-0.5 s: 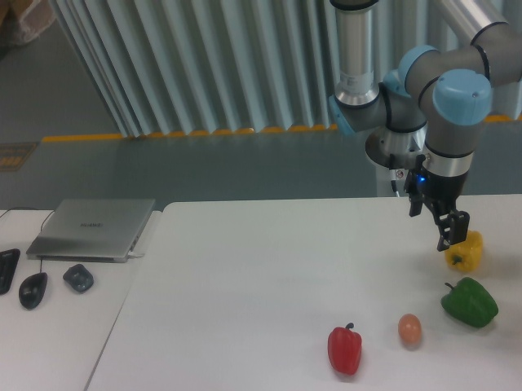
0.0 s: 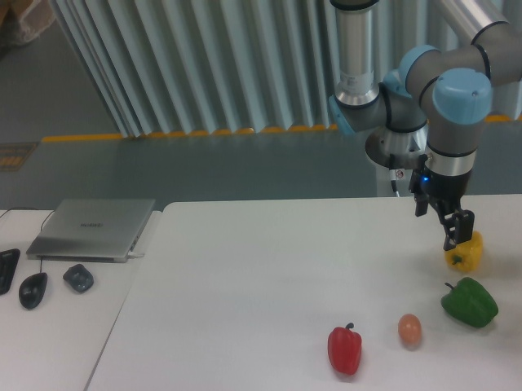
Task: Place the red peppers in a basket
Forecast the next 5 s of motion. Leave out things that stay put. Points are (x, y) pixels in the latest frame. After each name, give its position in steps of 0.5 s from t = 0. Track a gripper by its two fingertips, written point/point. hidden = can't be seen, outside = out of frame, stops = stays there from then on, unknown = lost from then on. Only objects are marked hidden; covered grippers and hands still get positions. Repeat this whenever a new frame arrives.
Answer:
gripper: (447, 248)/(420, 216) (452, 246)/(425, 216) (456, 255)/(426, 228) (438, 272)/(393, 257) (414, 296)/(365, 291) (391, 312)/(344, 305) (362, 322)/(318, 311) (355, 332)/(313, 319) (363, 342)/(319, 329) (368, 348)/(325, 337) (372, 352)/(332, 342)

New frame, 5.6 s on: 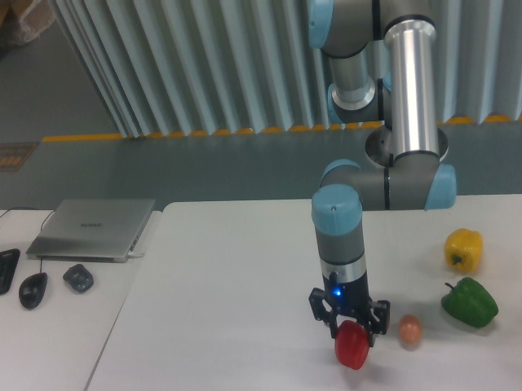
red bell pepper: (352, 345) (370, 318) (423, 279) (493, 254) hidden hidden hidden hidden hidden hidden hidden
gripper: (361, 347)/(344, 343) (385, 316)/(366, 311) (433, 282)/(416, 273) (505, 263)/(489, 250) outside outside outside outside outside outside outside/(487, 224)

